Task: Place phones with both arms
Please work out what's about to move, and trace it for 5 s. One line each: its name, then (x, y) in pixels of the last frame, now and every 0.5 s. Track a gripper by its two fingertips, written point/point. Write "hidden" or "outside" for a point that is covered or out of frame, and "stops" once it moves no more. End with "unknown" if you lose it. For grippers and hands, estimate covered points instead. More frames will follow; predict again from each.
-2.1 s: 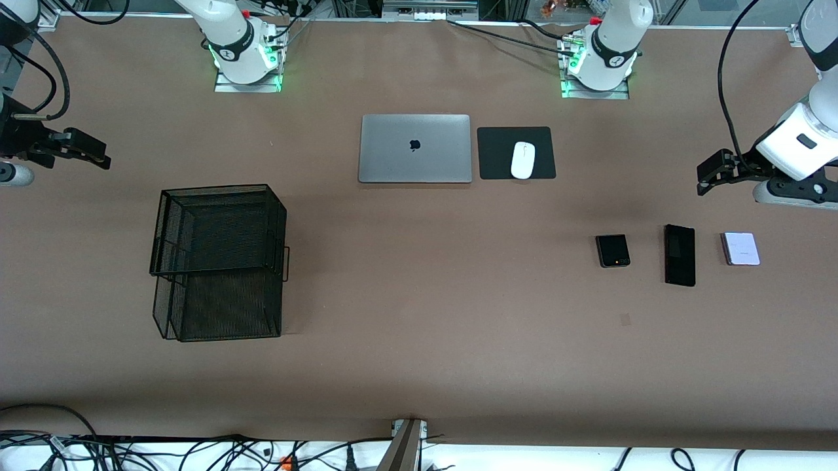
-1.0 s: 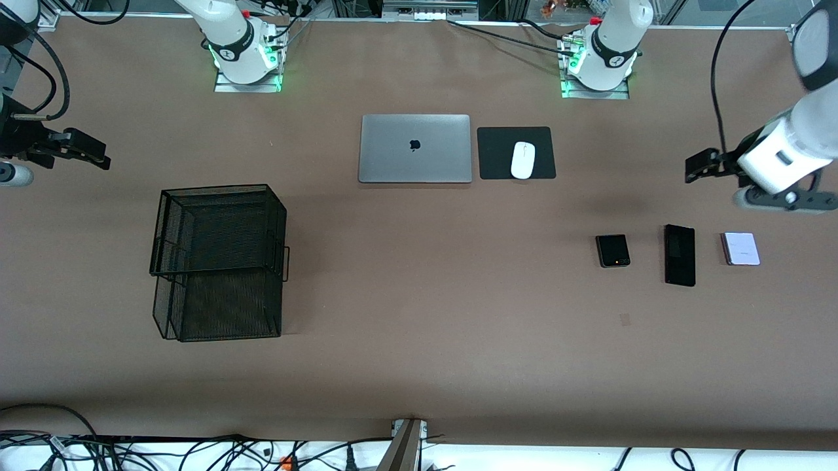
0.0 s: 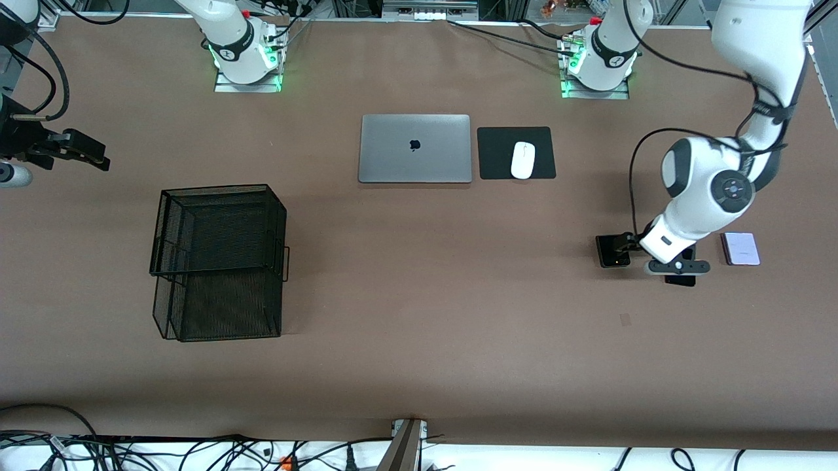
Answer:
small black folded phone: (613, 250) (613, 250) (613, 250) (613, 250) (613, 250) (612, 251) (611, 255) (543, 245) (464, 238) (419, 238) (419, 238)
robot's left gripper: (619, 252)/(654, 252) (598, 253)/(631, 251) (594, 251)/(626, 249) (594, 250)/(626, 249) (594, 250)/(626, 249) (595, 251)/(627, 249) (597, 254)/(624, 253) (550, 248)/(580, 247) (425, 238)/(454, 237) (401, 240)/(434, 237) (479, 243)/(515, 231)
robot's right gripper: (54, 165)/(105, 166) (54, 165)/(105, 167) (54, 165)/(105, 167) (54, 165)/(105, 167) (54, 165)/(105, 167) (54, 165)/(105, 167) (54, 165)/(105, 167) (54, 165)/(105, 167) (57, 166)/(108, 167) (71, 170)/(122, 170) (140, 191)/(189, 188)

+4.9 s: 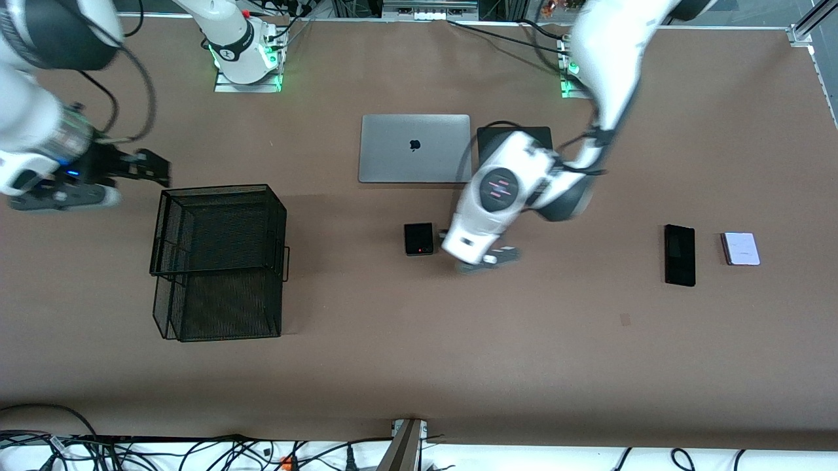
small black folded phone: (419, 238) (419, 238) (419, 238) (419, 238) (419, 238) (417, 237) (401, 224) (257, 217) (187, 217) (182, 220) (185, 224)
long black smartphone: (680, 255) hidden hidden (680, 255) (680, 255) (680, 254) (682, 248) (626, 241) (489, 235) (456, 233) (438, 232)
robot's left gripper: (446, 242)/(481, 233) (579, 241)/(618, 234) (661, 253)/(700, 258) (672, 262)/(707, 272) (669, 256)/(702, 265) (665, 256)/(692, 262) (667, 249)/(693, 255) (611, 244)/(641, 246) (475, 238)/(504, 236) (410, 234)/(437, 231) (431, 244)/(464, 237)
robot's right gripper: (113, 187)/(163, 183) (256, 212)/(302, 213) (401, 222)/(438, 228) (405, 233)/(439, 239) (400, 237)/(433, 241) (404, 238)/(432, 242) (383, 227)/(415, 233) (238, 222)/(275, 226) (159, 216)/(193, 216) (162, 226)/(198, 227) (140, 230)/(182, 230)

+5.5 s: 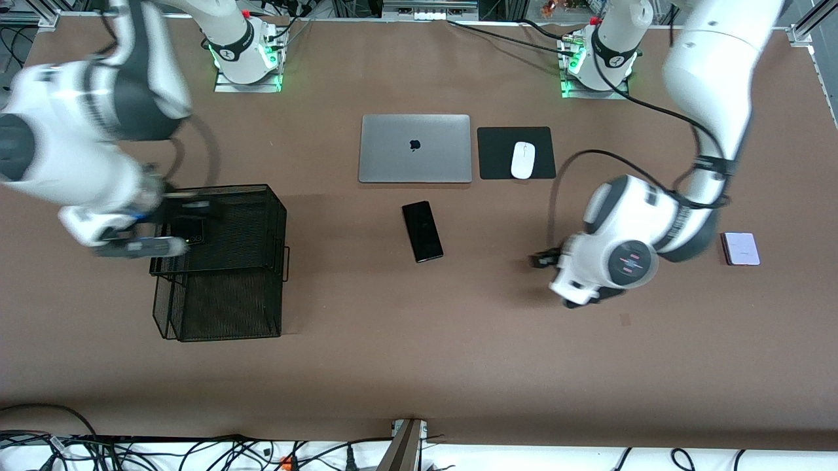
long black smartphone: (422, 232) (422, 232) (422, 232) (422, 232) (422, 232) (416, 231) (372, 229) (307, 228) (225, 228) (234, 227) (237, 226)
lilac folded phone: (740, 249) hidden (740, 249) (740, 249) (738, 249) (729, 248) (664, 244) (579, 242) (467, 242) (419, 237) (414, 235)
robot's left gripper: (538, 255)/(574, 245) (644, 259)/(681, 259) (718, 262)/(756, 263) (724, 258)/(759, 259) (724, 252)/(757, 254) (717, 251)/(745, 253) (693, 246)/(724, 248) (544, 239)/(577, 243) (448, 246)/(477, 250) (400, 239)/(430, 240) (447, 259)/(481, 257)
robot's right gripper: (175, 220)/(219, 219) (336, 201)/(378, 200) (402, 215)/(438, 209) (399, 232)/(431, 222) (404, 231)/(436, 221) (407, 232)/(433, 224) (393, 221)/(424, 217) (277, 216)/(312, 219) (208, 218)/(240, 218) (214, 221)/(249, 219) (201, 222)/(241, 219)

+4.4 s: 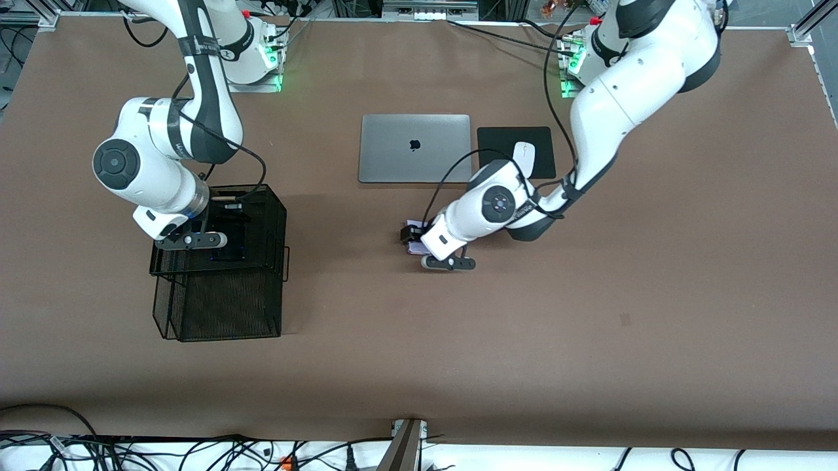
lilac folded phone: (420, 238) (414, 236) (414, 235) (414, 235) (414, 235) (414, 235) (414, 235) (414, 235) (388, 230) (285, 251) (198, 285)
robot's left gripper: (405, 240)/(431, 242) (425, 256)/(457, 254) (514, 255)/(552, 255) (605, 247)/(648, 256) (683, 221)/(732, 228) (715, 206)/(769, 208) (711, 196)/(764, 198) stops
robot's right gripper: (214, 220)/(245, 219) (208, 225)/(247, 223) (205, 216)/(248, 216) (340, 202)/(380, 212) (396, 214)/(432, 224) (395, 230)/(429, 233) (394, 235)/(427, 236) (398, 237)/(426, 237) (376, 229)/(407, 230) (257, 248)/(295, 248) (170, 285)/(207, 283)

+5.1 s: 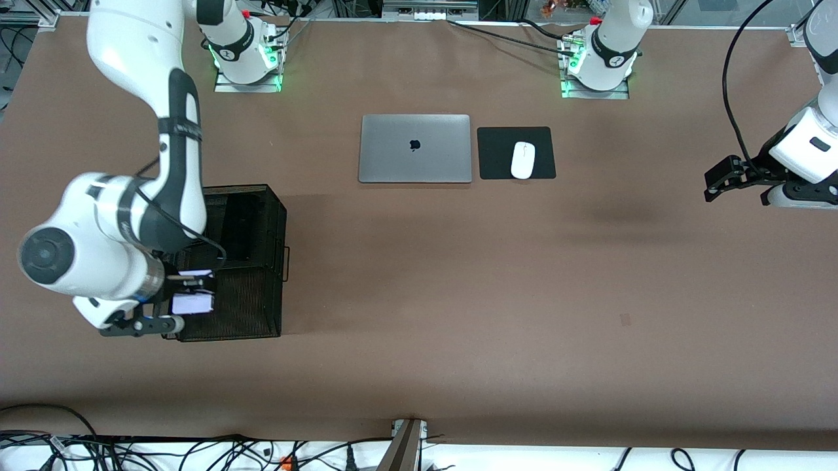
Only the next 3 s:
lilac folded phone: (194, 292) (216, 303) stops
robot's right gripper: (174, 291)/(210, 290) (202, 307)/(234, 305) (193, 308)/(232, 306) (148, 270)/(192, 266) (100, 209)/(149, 209) (54, 166)/(106, 168) (59, 160)/(111, 162)

